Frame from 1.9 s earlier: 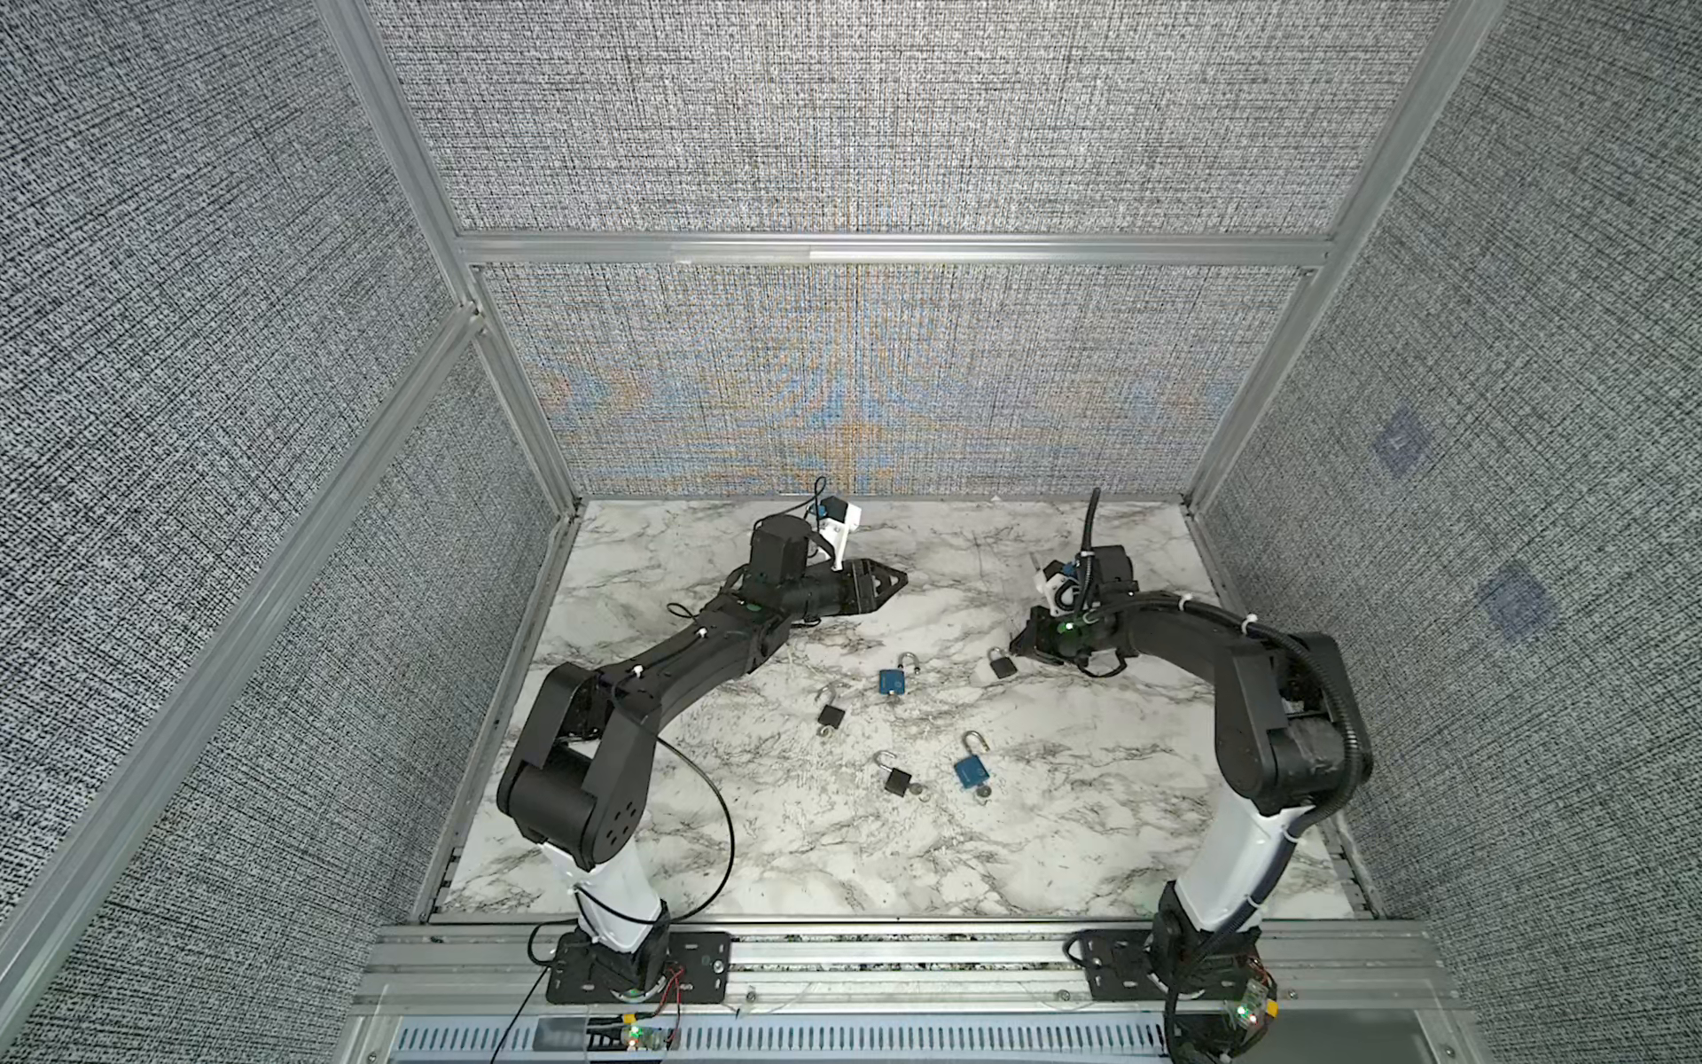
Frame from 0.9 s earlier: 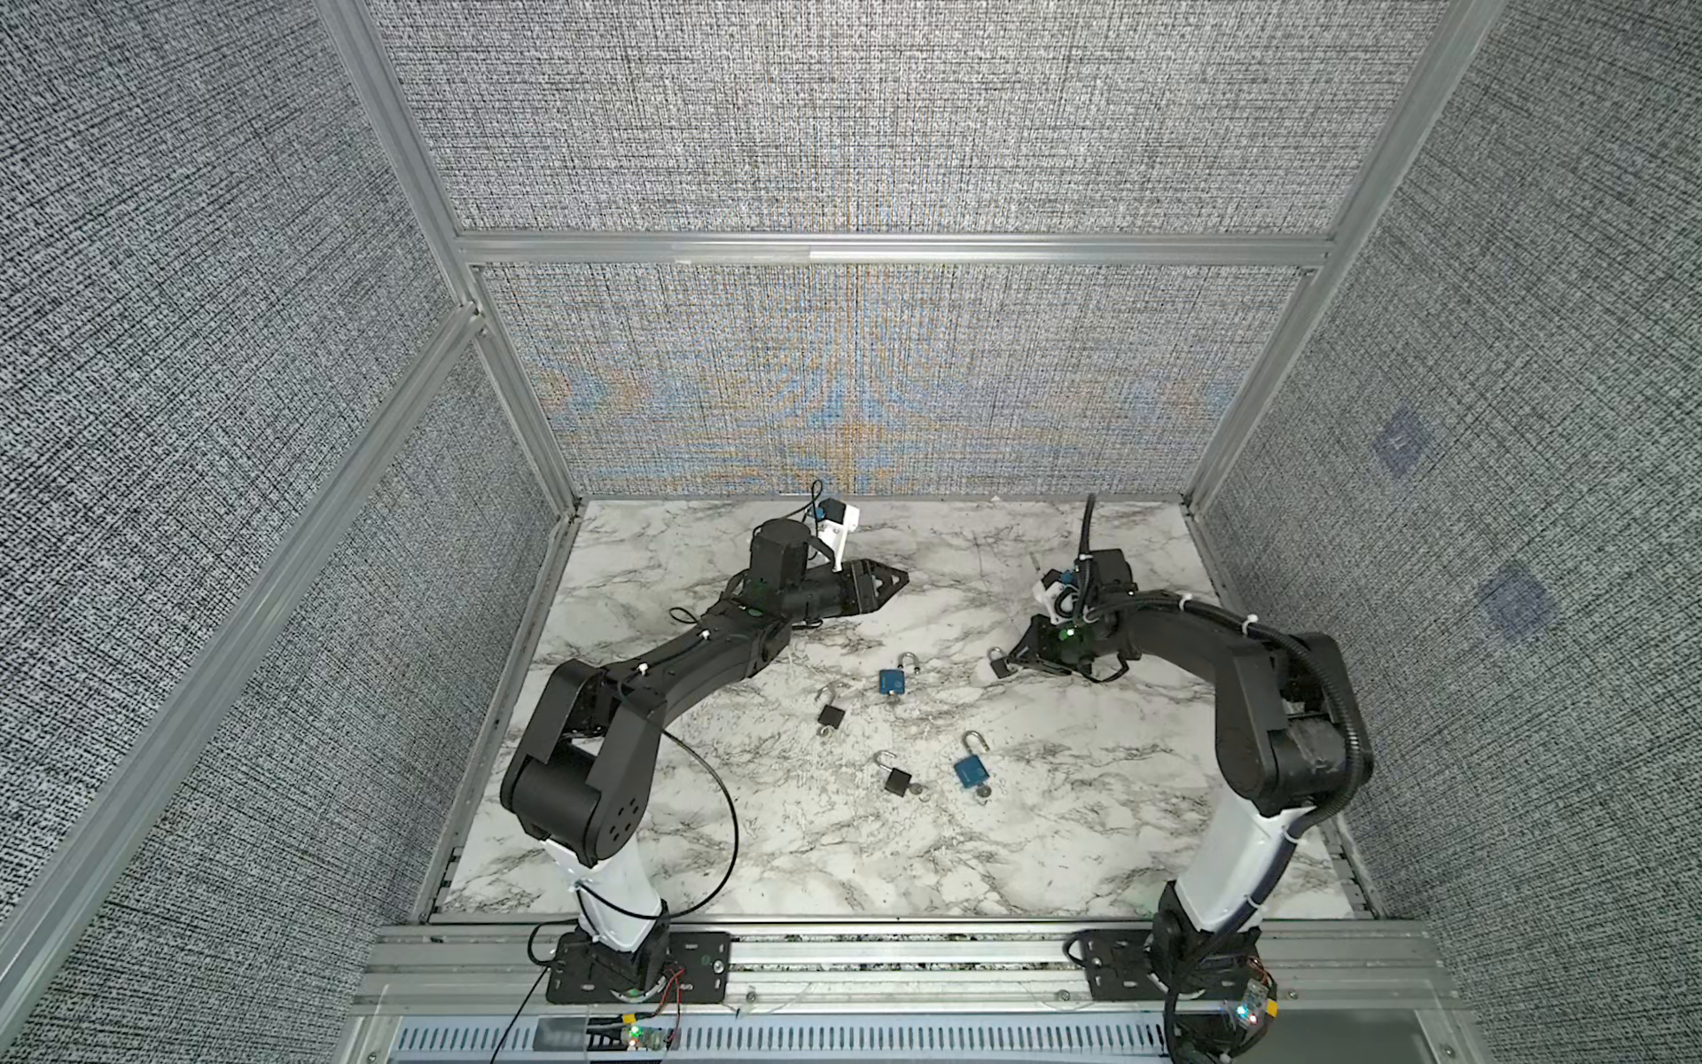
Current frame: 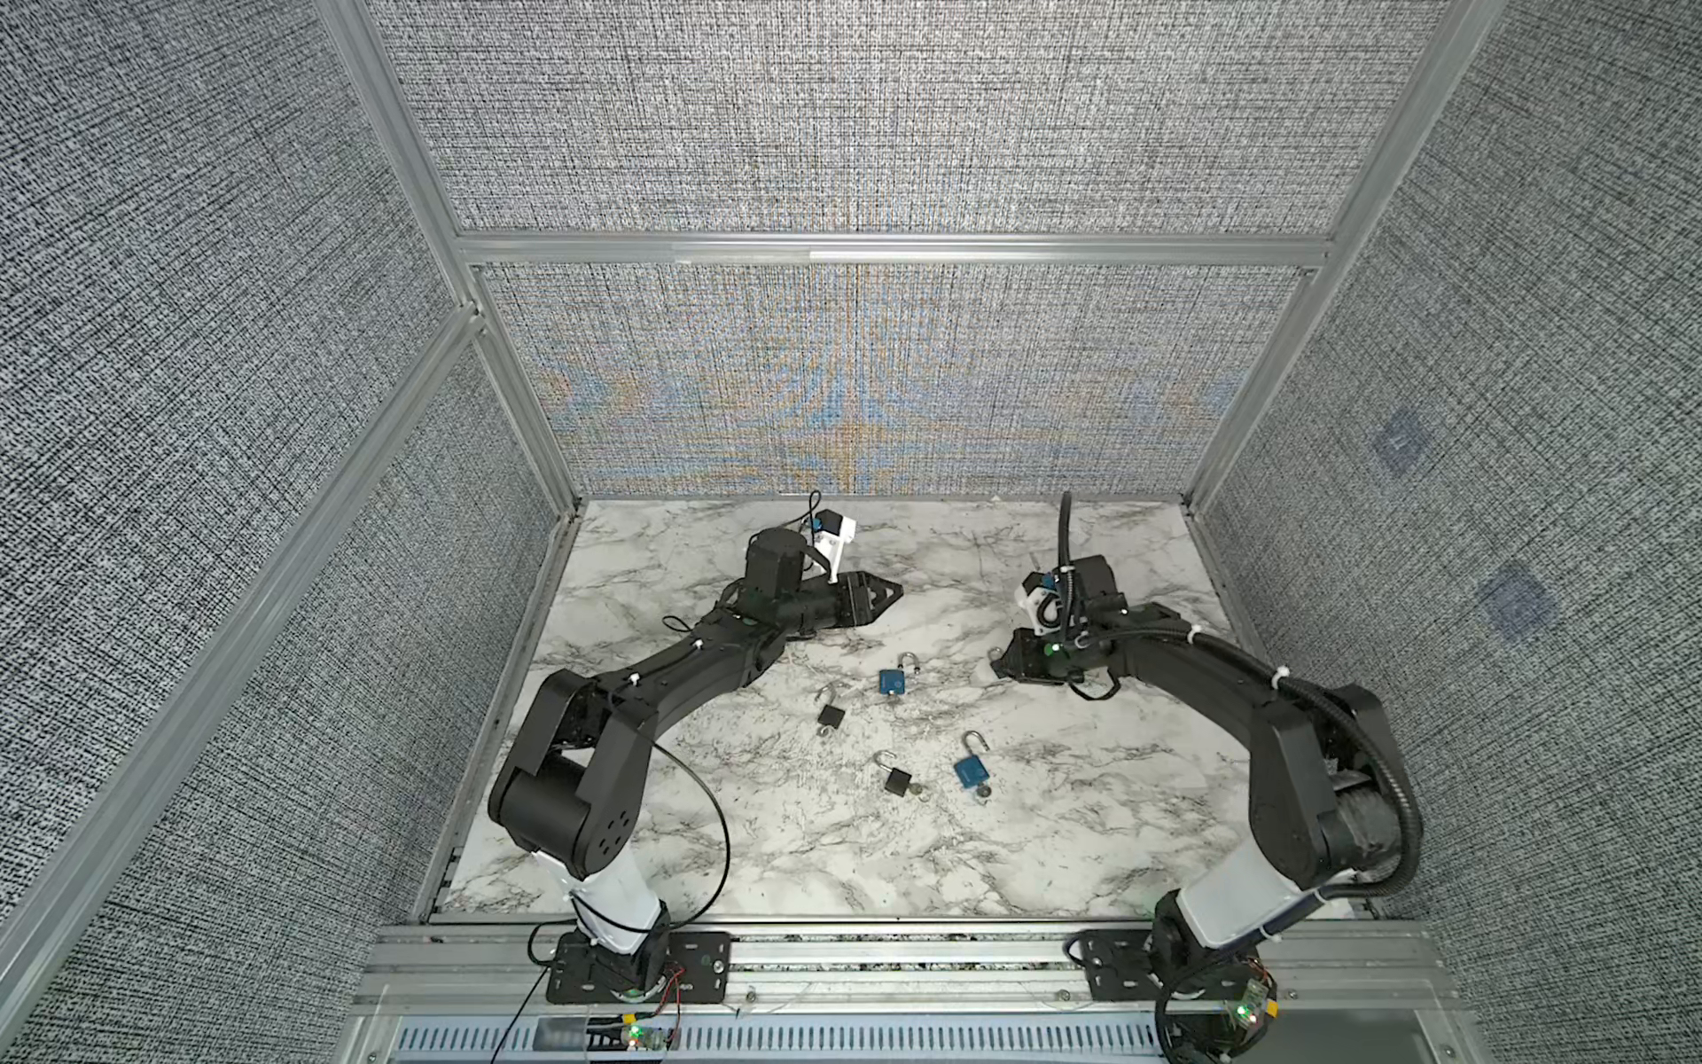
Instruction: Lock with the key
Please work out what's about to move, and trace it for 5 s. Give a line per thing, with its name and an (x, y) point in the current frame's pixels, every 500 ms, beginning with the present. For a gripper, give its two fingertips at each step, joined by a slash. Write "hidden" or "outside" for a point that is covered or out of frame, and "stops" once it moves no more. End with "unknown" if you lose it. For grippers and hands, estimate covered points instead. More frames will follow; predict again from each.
robot's left gripper: (887, 592)/(901, 590) (868, 627)/(881, 625) (854, 646)/(868, 643) (851, 645)/(865, 643) (852, 645)/(866, 642) (852, 645)/(865, 643) (850, 647)/(864, 644) (871, 675)/(886, 673) (915, 692)/(928, 689) (935, 688)/(947, 685) (956, 691)/(966, 688)
robot's right gripper: (998, 667)/(1009, 669) (964, 722)/(983, 716) (960, 784)/(987, 772) (957, 784)/(985, 772) (959, 780)/(987, 768) (957, 779)/(980, 769) (960, 769)/(980, 761) (947, 734)/(968, 726) stops

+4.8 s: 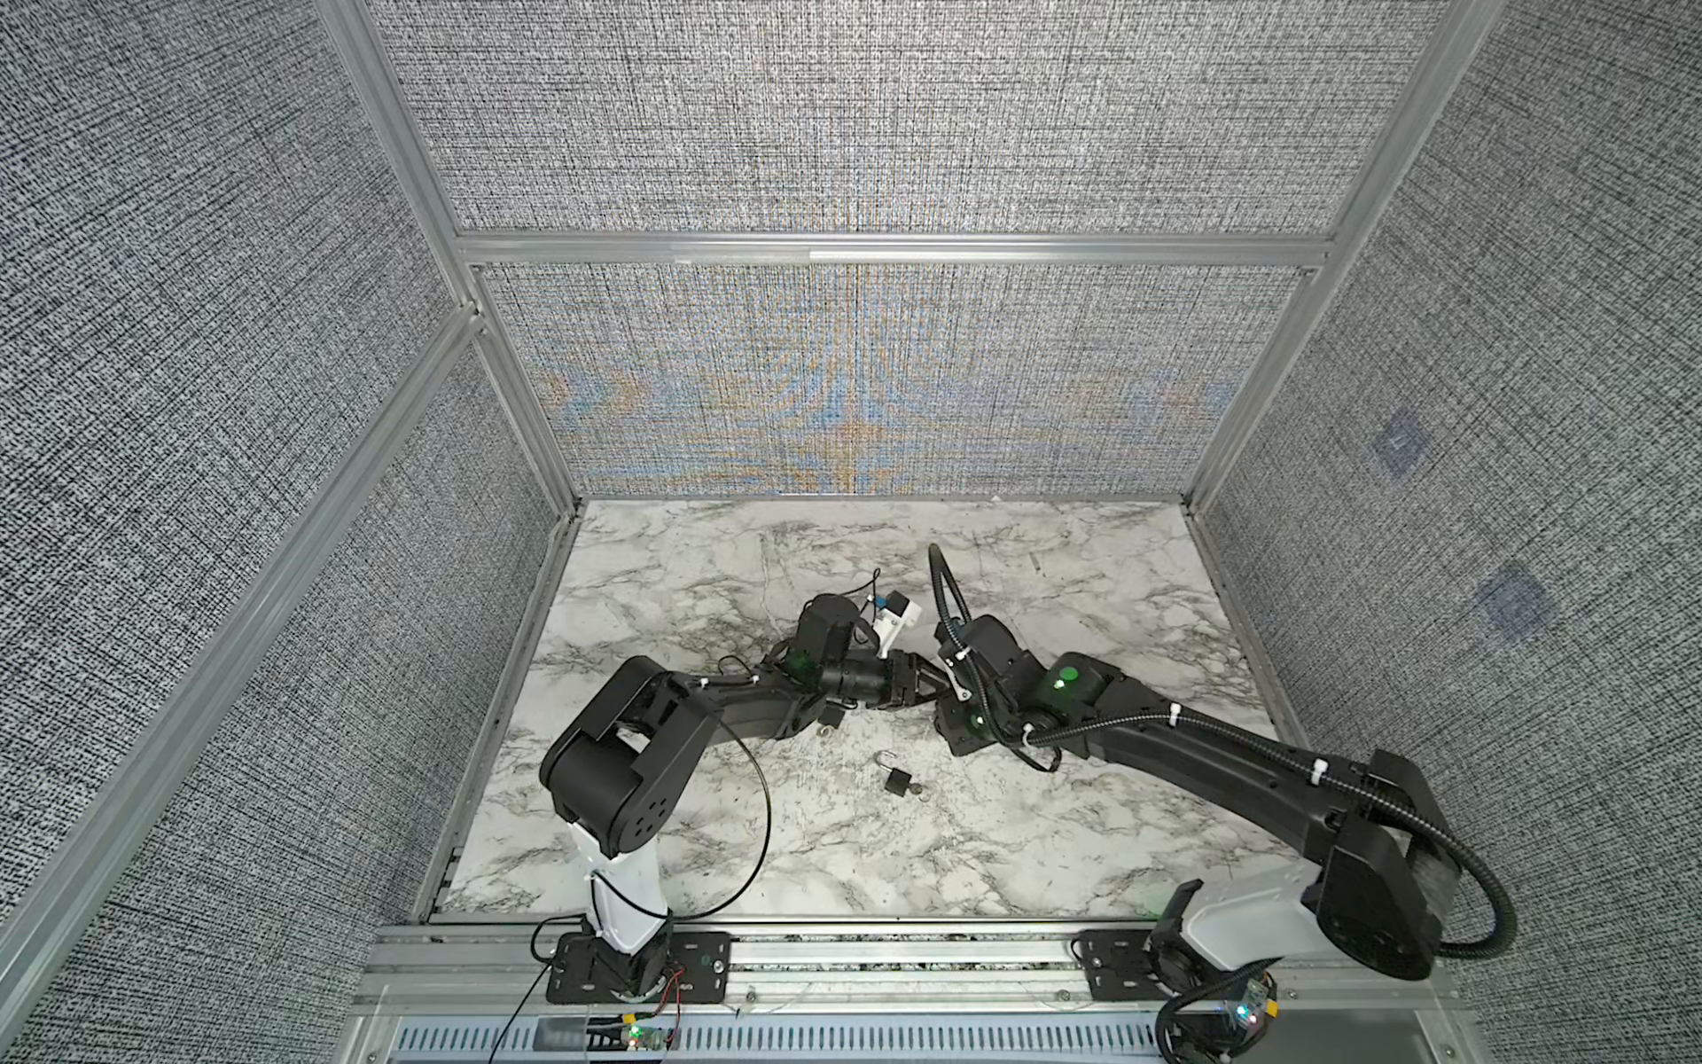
robot's left gripper: (948, 691)/(959, 687) (963, 694)/(970, 692) (970, 697)/(970, 697) (969, 693)/(970, 693) (966, 671)/(967, 671) (975, 618)/(975, 618) (978, 603)/(979, 602) stops
robot's right gripper: (941, 723)/(961, 716) (941, 724)/(962, 716) (942, 726)/(962, 718) (935, 727)/(968, 716) (983, 692)/(1014, 692) (986, 675)/(1014, 674) (989, 644)/(1017, 637) (974, 632)/(998, 627) (969, 630)/(987, 625) (967, 628)/(981, 624) (965, 625)/(970, 624)

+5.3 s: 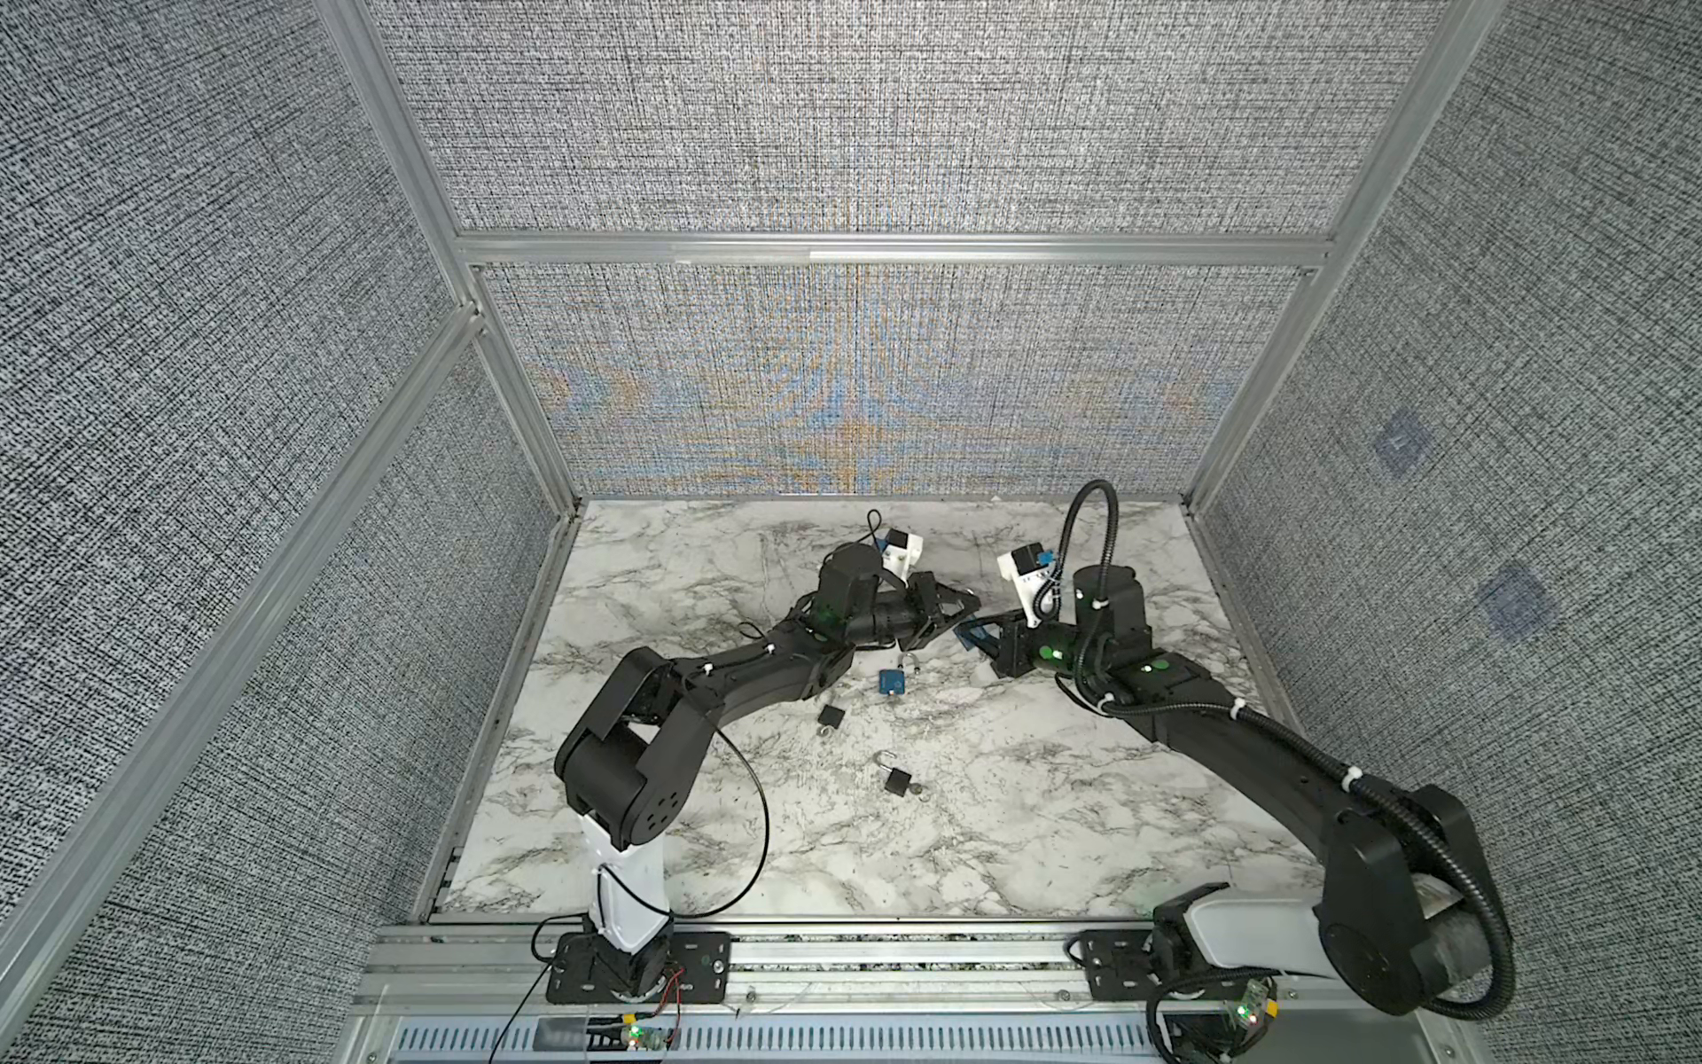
robot's left gripper: (979, 604)/(980, 603) (953, 587)/(965, 574) (901, 571)/(920, 567) (918, 567)/(935, 573) (941, 562)/(954, 569) (947, 594)/(957, 601) (936, 602)/(944, 607) stops

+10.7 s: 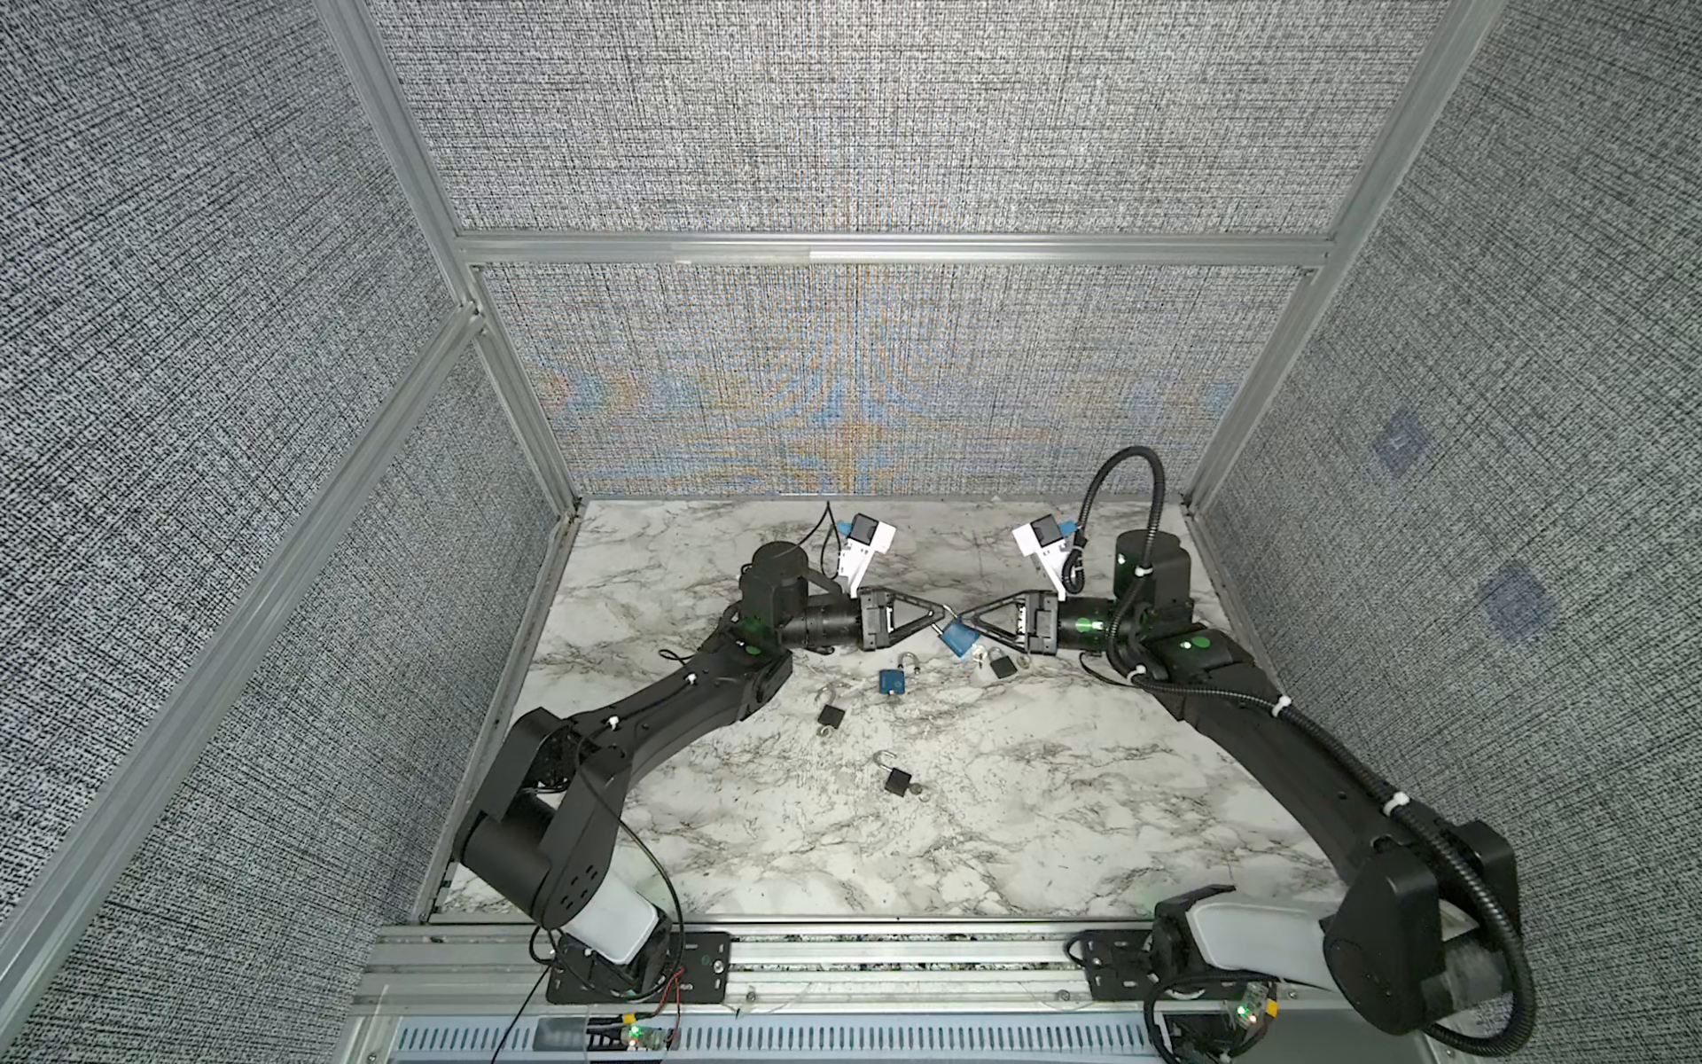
large blue padlock: (957, 636) (953, 624) (949, 614) (939, 609) (928, 604) (964, 644) (994, 684) (1014, 718) stops
small silver key: (979, 657) (976, 645) (973, 636) (965, 630) (971, 620) (1026, 589) (1054, 597) (1060, 603) (1058, 605) (1062, 603) (1064, 635)
robot's left gripper: (941, 611)/(942, 611) (935, 598)/(935, 598) (932, 595)/(932, 595) (919, 588)/(919, 588) (908, 584)/(909, 584) (949, 616)/(950, 616) (989, 663)/(990, 663) (1015, 697)/(1016, 696) (1019, 713)/(1021, 713) (1006, 706)/(1020, 706) (978, 680)/(992, 681)
robot's right gripper: (962, 618)/(967, 616) (964, 631)/(966, 630) (965, 633)/(965, 633) (966, 633)/(966, 633) (979, 626)/(979, 626) (1030, 598)/(1030, 598) (1060, 603)/(1060, 603) (1065, 604)/(1065, 604) (1062, 610)/(1062, 610) (1063, 608)/(1063, 608) (1081, 618)/(1081, 618)

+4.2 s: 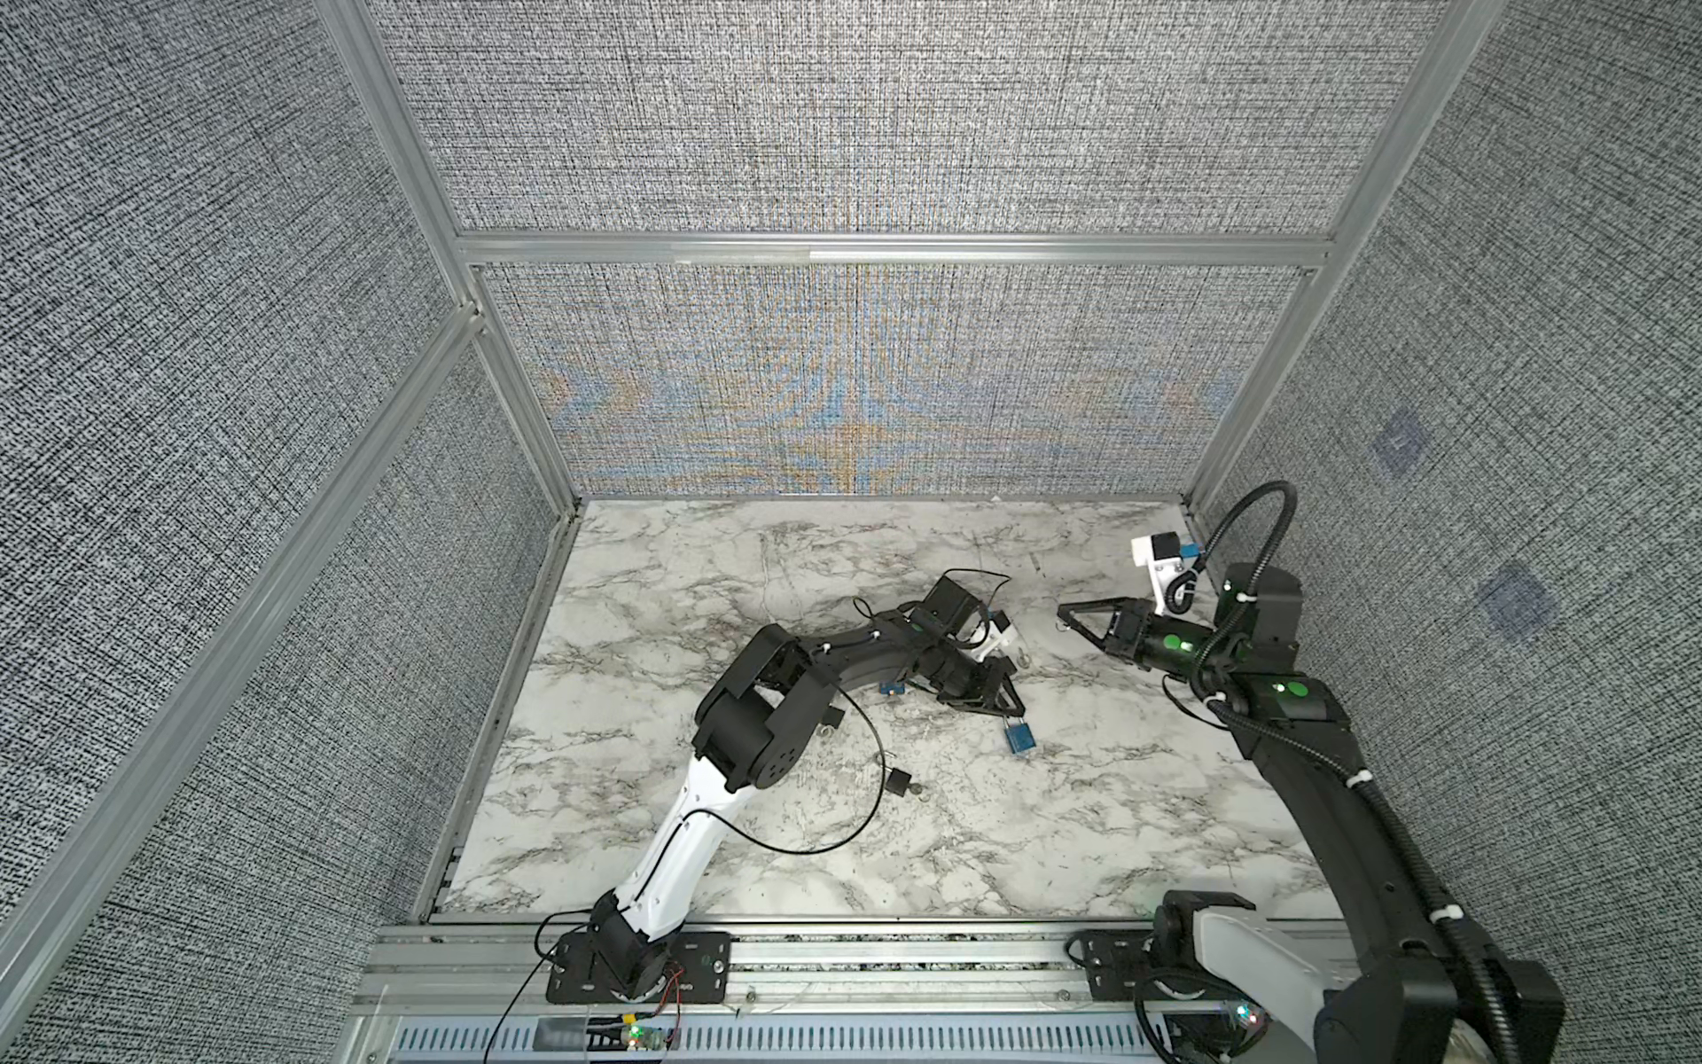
small silver key: (1056, 606) (1066, 601) (1063, 658) (1043, 705) (1035, 720) stops
robot's left gripper: (1014, 713)/(1024, 712) (997, 699)/(1012, 699) (958, 656)/(972, 657) (911, 626)/(925, 625) (907, 628)/(920, 628) (910, 635)/(922, 634) (910, 635)/(922, 634) (858, 616)/(874, 614) (790, 639)/(807, 633) stops
robot's right gripper: (1061, 610)/(1061, 610) (1070, 606)/(1070, 606) (1076, 652)/(1076, 653) (1042, 713)/(1042, 713) (1038, 723)/(1039, 723) (1038, 729)/(1039, 730) (1036, 718)/(1046, 723) (987, 669)/(1001, 672) (883, 667)/(907, 667) stops

